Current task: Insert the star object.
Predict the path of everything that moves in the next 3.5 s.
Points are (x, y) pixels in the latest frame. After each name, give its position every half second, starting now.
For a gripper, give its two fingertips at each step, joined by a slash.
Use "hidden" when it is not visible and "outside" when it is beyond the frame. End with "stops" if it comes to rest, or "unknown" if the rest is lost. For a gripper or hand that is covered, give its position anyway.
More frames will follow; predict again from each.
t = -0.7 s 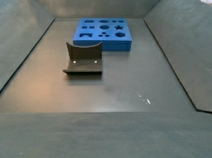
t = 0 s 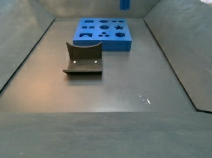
blue star peg: (125, 4) (123, 9) (122, 14) (119, 15) (118, 16) (121, 17) (118, 20) (116, 23)
robot gripper: outside outside (115, 12)/(128, 12) (113, 12)/(125, 12) (113, 13)/(125, 12) (116, 14)/(128, 13) (114, 18)/(125, 17) (111, 22)/(122, 21)

